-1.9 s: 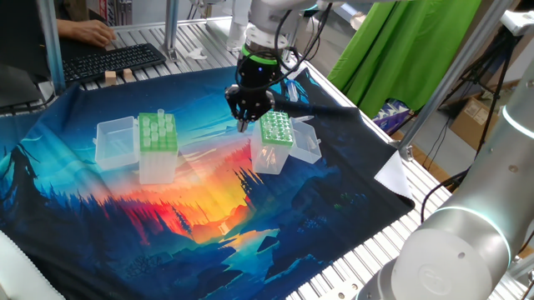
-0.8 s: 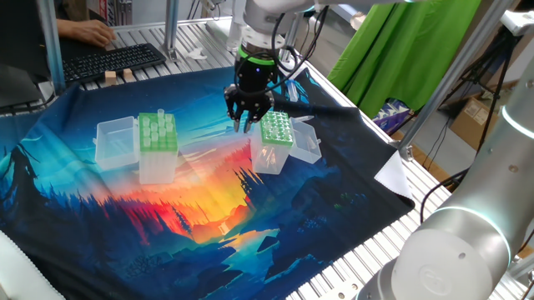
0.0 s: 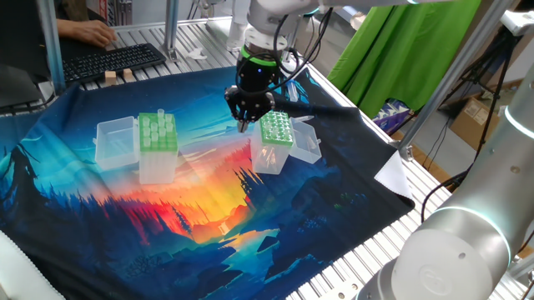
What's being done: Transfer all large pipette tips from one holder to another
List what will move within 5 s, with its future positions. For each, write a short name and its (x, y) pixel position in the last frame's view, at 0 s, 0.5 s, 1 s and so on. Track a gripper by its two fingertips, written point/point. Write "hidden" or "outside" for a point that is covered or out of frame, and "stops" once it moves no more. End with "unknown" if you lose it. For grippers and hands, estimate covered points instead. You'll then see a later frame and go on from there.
gripper: (240, 131)/(240, 131) (217, 126)/(217, 126) (201, 122)/(201, 123) (186, 119)/(194, 120) (180, 117)/(187, 118) (181, 117)/(189, 119) (181, 117)/(188, 118) (180, 117)/(188, 118) (175, 114)/(183, 115) (169, 113)/(177, 115) (166, 113)/(173, 114)

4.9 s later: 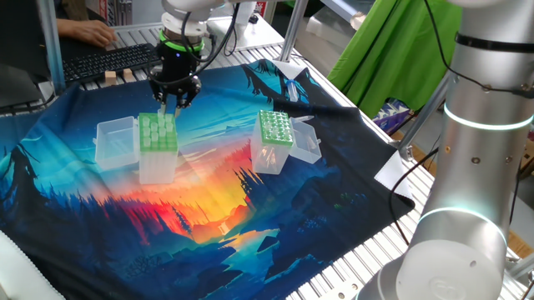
large clear pipette tip: (169, 138) (169, 138) (169, 138) (169, 138) (169, 138) (169, 136) (171, 127) (176, 103) (184, 91) (189, 83) (197, 80)
gripper: (166, 113)/(173, 114) (165, 114)/(172, 116) (164, 115)/(172, 117) (165, 119)/(173, 120) (165, 119)/(170, 120) (168, 117)/(172, 118) (171, 109)/(175, 110) (176, 95)/(180, 96) (183, 83)/(187, 84) (187, 75)/(191, 76) (193, 71)/(198, 72)

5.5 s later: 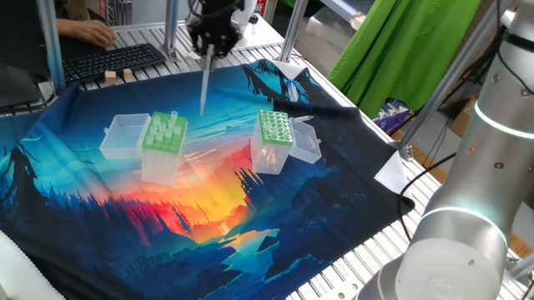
large clear pipette tip: (206, 77) (209, 78) (211, 79) (214, 80) (208, 81) (184, 87) (174, 92) (176, 91) (176, 90) (171, 92) (151, 99)
gripper: (206, 69)/(210, 70) (213, 69)/(217, 69) (214, 70)/(218, 71) (213, 70)/(217, 70) (212, 70)/(216, 70) (181, 79)/(185, 79) (173, 82)/(177, 83) (175, 81)/(179, 81) (176, 82)/(180, 82) (173, 81)/(177, 81) (142, 88)/(146, 88)

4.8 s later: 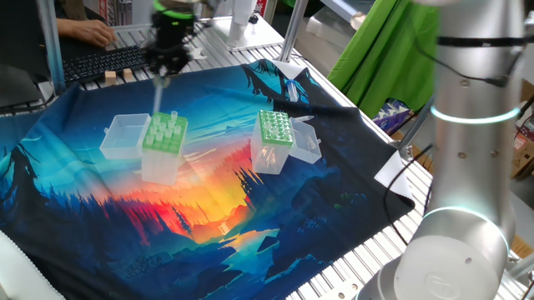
large clear pipette tip: (158, 97) (142, 101) (145, 98) (145, 98) (145, 97) (146, 98) (146, 99) (145, 99) (163, 96) (185, 89) (212, 82)
gripper: (157, 86)/(161, 86) (139, 88)/(143, 88) (144, 88)/(148, 89) (145, 89)/(148, 89) (144, 88)/(147, 88) (144, 89)/(148, 89) (144, 88)/(148, 89) (144, 88)/(148, 88) (161, 81)/(164, 82) (195, 69)/(198, 69) (221, 64)/(225, 64)

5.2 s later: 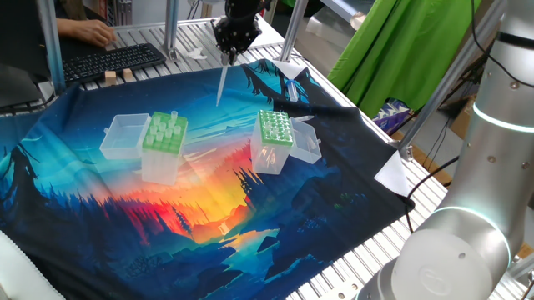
large clear pipette tip: (223, 78) (223, 78) (223, 77) (224, 76) (228, 76) (248, 77) (274, 80) (284, 87) (286, 94) (288, 101) (289, 103)
gripper: (225, 64)/(228, 64) (224, 63)/(227, 63) (224, 62)/(227, 62) (225, 63)/(228, 64) (224, 62)/(228, 62) (252, 62)/(255, 63) (281, 66)/(284, 66) (295, 75)/(298, 75) (295, 81)/(299, 81) (294, 87)/(297, 87) (292, 89)/(296, 90)

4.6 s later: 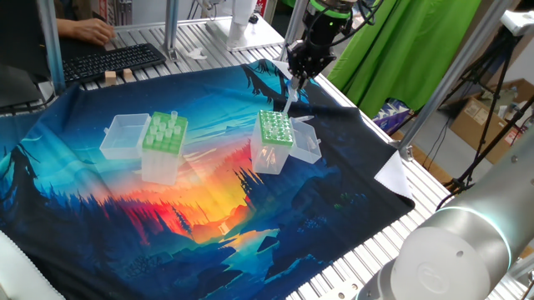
large clear pipette tip: (289, 103) (289, 103) (287, 107) (285, 112) (283, 117) (282, 120) (280, 126) (277, 134) stops
gripper: (294, 87)/(297, 88) (292, 90)/(295, 90) (291, 92)/(295, 92) (290, 97)/(293, 97) (288, 101)/(291, 101) (287, 102)/(290, 103) (285, 102)/(292, 103) (282, 102)/(283, 102) (274, 96)/(274, 96) (260, 93)/(260, 93) (245, 92)/(245, 92)

